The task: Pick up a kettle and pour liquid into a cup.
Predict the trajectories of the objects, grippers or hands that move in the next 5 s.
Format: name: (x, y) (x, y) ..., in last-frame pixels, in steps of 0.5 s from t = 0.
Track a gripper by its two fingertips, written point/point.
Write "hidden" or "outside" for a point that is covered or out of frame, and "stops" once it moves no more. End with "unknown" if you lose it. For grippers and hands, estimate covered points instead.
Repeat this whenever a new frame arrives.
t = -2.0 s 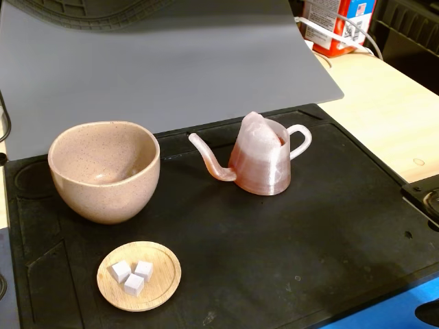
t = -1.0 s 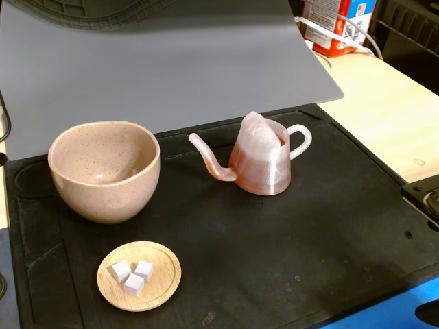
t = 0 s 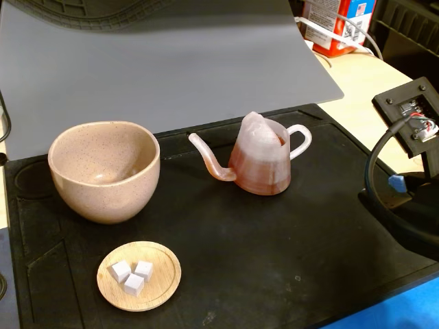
translucent pink kettle: (258, 155) (258, 155) (258, 155) (258, 155) (258, 155) (258, 154) (255, 153) (260, 115) (236, 99) (217, 106) (224, 106)
gripper: (365, 177)/(345, 182) (317, 149)/(291, 163) (301, 139)/(274, 153) (297, 137)/(272, 154) (305, 125)/(280, 140) (293, 123)/(279, 133) (295, 118)/(294, 119) (301, 65)/(300, 66) (269, 52)/(268, 53) (254, 58)/(252, 59) (252, 50)/(251, 51)

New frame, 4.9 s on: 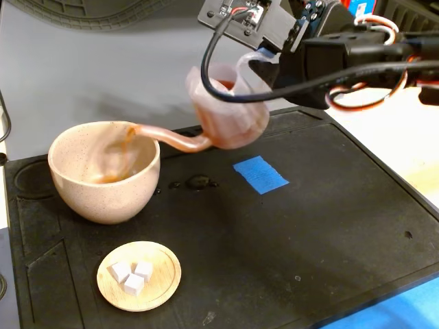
translucent pink kettle: (224, 108) (222, 98) (229, 92) (237, 92) (248, 117) (259, 141) (262, 146) (269, 145) (276, 145) stops
gripper: (252, 49)/(251, 50) (243, 34)/(243, 36) (243, 34)/(243, 36) (282, 56)/(280, 57) (312, 111)/(311, 112) (308, 127)/(307, 128) (310, 137)/(309, 138) (322, 121)/(321, 121) (320, 130)/(300, 140) (322, 145)/(301, 157) (378, 82)/(377, 82)

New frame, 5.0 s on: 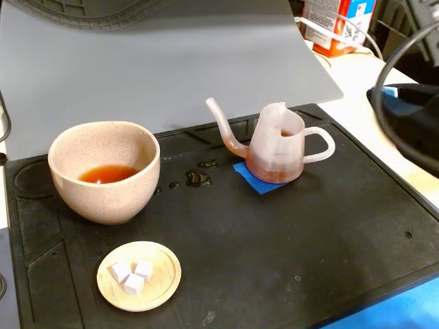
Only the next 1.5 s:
gripper: (378, 82)/(377, 82) outside outside unknown

